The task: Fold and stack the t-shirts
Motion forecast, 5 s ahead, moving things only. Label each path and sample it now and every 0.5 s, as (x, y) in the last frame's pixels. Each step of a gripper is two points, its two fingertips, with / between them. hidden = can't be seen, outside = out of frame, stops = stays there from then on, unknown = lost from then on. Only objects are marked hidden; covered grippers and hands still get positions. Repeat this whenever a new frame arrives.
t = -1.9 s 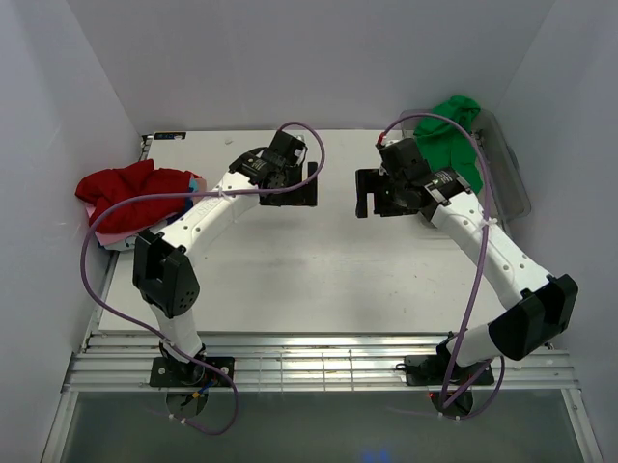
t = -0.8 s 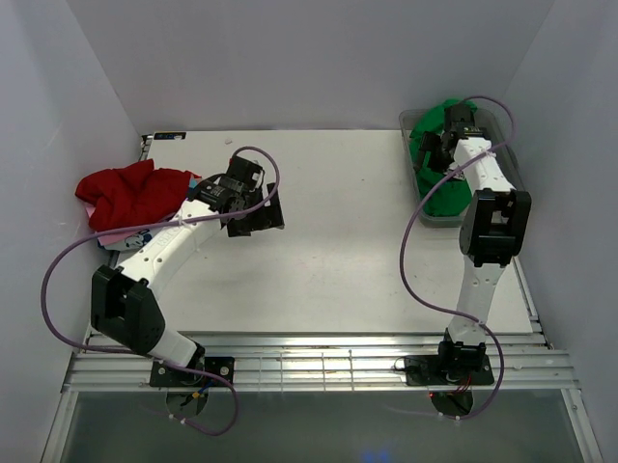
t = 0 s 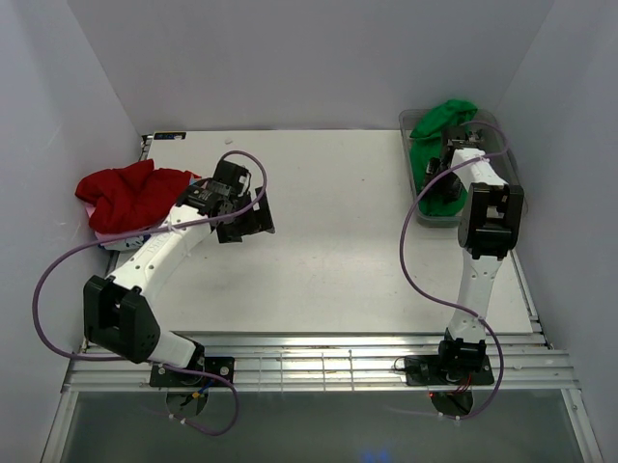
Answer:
green t-shirt: (444, 158) (430, 147) (396, 148) (292, 190) (329, 231) (330, 239) (330, 239) (330, 239) (330, 239) (331, 239) (302, 235)
robot's left gripper: (241, 239)/(273, 230) (237, 241)/(268, 231) (241, 246)/(271, 236) (240, 246)/(270, 234) (230, 239)/(261, 226) (211, 221)/(242, 204) (195, 219)/(225, 198) (193, 228)/(224, 207) (188, 231)/(219, 210) (181, 239)/(211, 216) (174, 245)/(201, 219)
robot's right gripper: (428, 197)/(446, 201) (439, 169)/(440, 169) (372, 76)/(374, 76) (319, 134)/(320, 134) (373, 214)/(376, 215) (308, 221)/(329, 216) (263, 239)/(283, 230) (245, 240)/(264, 229) (249, 246)/(262, 235) (265, 238)/(265, 237) (244, 192)/(245, 191)

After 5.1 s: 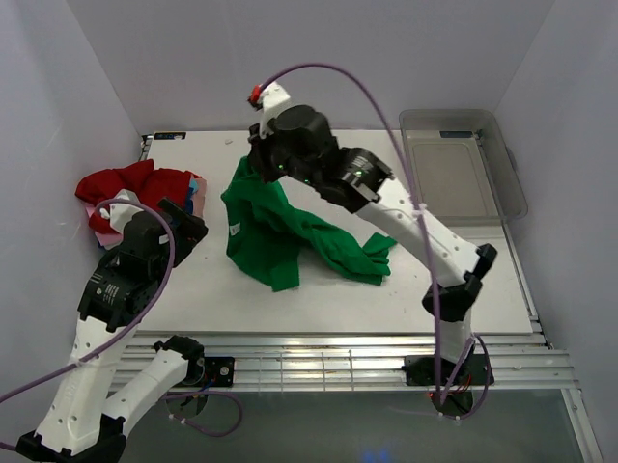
green t-shirt: (292, 233) (285, 265) (292, 271) (292, 271) (292, 271) (292, 271) (299, 271) (313, 261) (326, 264) stops
robot's left gripper: (174, 246)/(201, 219) (201, 250)/(228, 228) (200, 250)/(229, 229) (182, 236)/(212, 214) (179, 243)/(209, 220) (180, 244)/(210, 221) (175, 246)/(204, 222) (159, 234)/(188, 207) (228, 236)/(257, 222) (228, 237)/(258, 223) (220, 245)/(250, 230)
robot's right gripper: (249, 157)/(249, 157) (322, 193)/(323, 193) (346, 237)/(361, 233) (253, 281)/(263, 271) (233, 293)/(242, 280) (235, 306)/(243, 293) (244, 296)/(245, 295) (268, 195)/(270, 193) (378, 183)/(388, 181) (304, 270)/(322, 256) (297, 284)/(307, 275)

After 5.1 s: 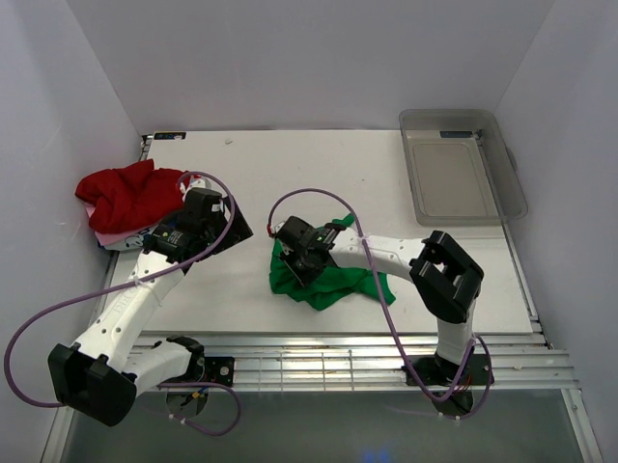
green t-shirt: (326, 264) (325, 262) (324, 262) (323, 261) (323, 261) (316, 251) (296, 217) (313, 241) (326, 262) (327, 265) (328, 268)
robot's left gripper: (219, 245)/(249, 230) (218, 244)/(248, 229) (233, 242)/(262, 228) (232, 232)/(262, 219) (214, 242)/(245, 227) (211, 243)/(242, 228) (214, 243)/(244, 227) (212, 237)/(241, 219) (249, 226)/(277, 215) (287, 191)/(315, 190) (291, 211)/(319, 214)
robot's right gripper: (300, 283)/(305, 278) (293, 226)/(295, 225) (412, 197)/(421, 197) (316, 251)/(339, 242) (284, 255)/(303, 246) (297, 252)/(298, 252) (303, 148)/(305, 147) (364, 244)/(365, 243) (375, 279)/(376, 279) (371, 289)/(372, 289) (371, 294)/(372, 294)

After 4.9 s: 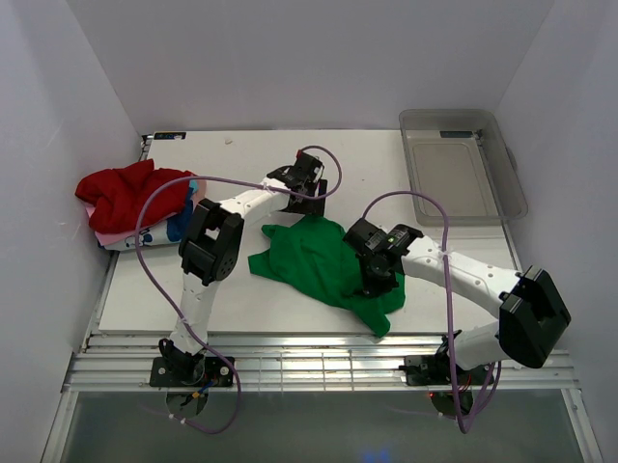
green t-shirt: (327, 267) (328, 269) (326, 261) (311, 225) (302, 223) (313, 239) (302, 207) (293, 180) (314, 202) (315, 245) (315, 183)
robot's left gripper: (291, 211)/(318, 214) (299, 216)/(324, 221) (307, 215)/(307, 215) (228, 128)/(228, 128) (205, 169)/(205, 169) (202, 219)/(202, 219) (187, 183)/(187, 183) (177, 76)/(177, 76) (166, 137)/(166, 137) (213, 149)/(213, 149) (240, 76)/(240, 76)
robot's right gripper: (371, 294)/(372, 294) (374, 297)/(375, 297) (378, 296)/(379, 296) (381, 221)/(383, 221) (386, 237)/(387, 237) (375, 260)/(376, 260) (386, 192)/(387, 192) (421, 125)/(423, 125) (437, 172)/(438, 172) (401, 170)/(401, 170) (380, 96)/(381, 96)

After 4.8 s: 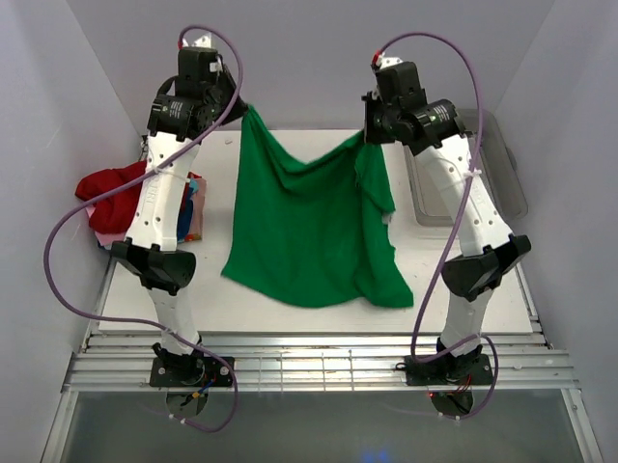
green t-shirt: (312, 229) (321, 91) (316, 179) (312, 233) (311, 244) (311, 244) (312, 234) (317, 207) (323, 199) stops
robot's left gripper: (245, 108)/(245, 108) (206, 39)/(206, 39) (227, 212)/(227, 212) (219, 253)/(223, 252) (220, 251)/(220, 251) (238, 255)/(238, 255) (242, 248)/(242, 248) (244, 199)/(244, 199) (239, 187)/(239, 187) (230, 218)/(242, 215) (226, 204)/(242, 199)
robot's right gripper: (369, 132)/(370, 132) (408, 40)/(410, 40) (372, 218)/(372, 218) (363, 281)/(373, 279) (374, 280)/(380, 279) (369, 238)/(370, 238) (370, 233)/(371, 233) (371, 190)/(372, 190) (372, 173)/(377, 174) (355, 240)/(365, 239) (370, 289)/(384, 288)

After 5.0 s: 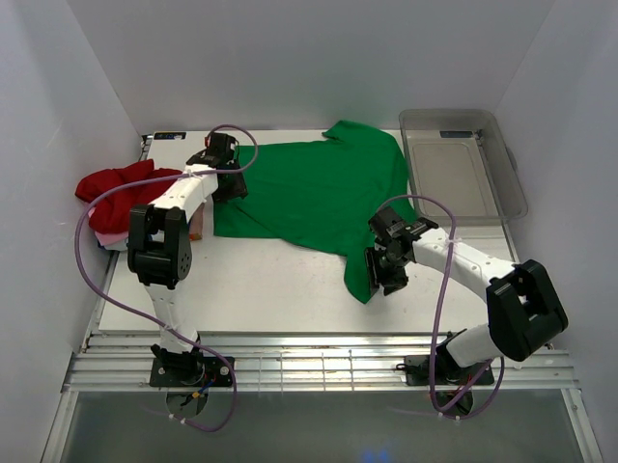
green t-shirt: (323, 199) (323, 199) (323, 199) (323, 199) (323, 198) (321, 194) (318, 190) (317, 187) stops
robot's left gripper: (226, 202)/(242, 197) (223, 200)/(244, 195) (221, 199)/(243, 194) (223, 201)/(243, 197) (230, 208)/(233, 208) (227, 208)/(227, 208) (224, 206)/(224, 206) (222, 203)/(222, 203) (219, 192)/(219, 192) (207, 195)/(227, 190) (249, 175)/(249, 175)
robot's right gripper: (370, 292)/(384, 291) (366, 294)/(379, 294) (367, 292)/(368, 292) (379, 285)/(379, 285) (380, 286)/(381, 286) (373, 232)/(374, 232) (386, 208)/(386, 208) (394, 181)/(395, 181) (402, 169)/(402, 169) (390, 168)/(405, 170) (393, 183)/(393, 183)

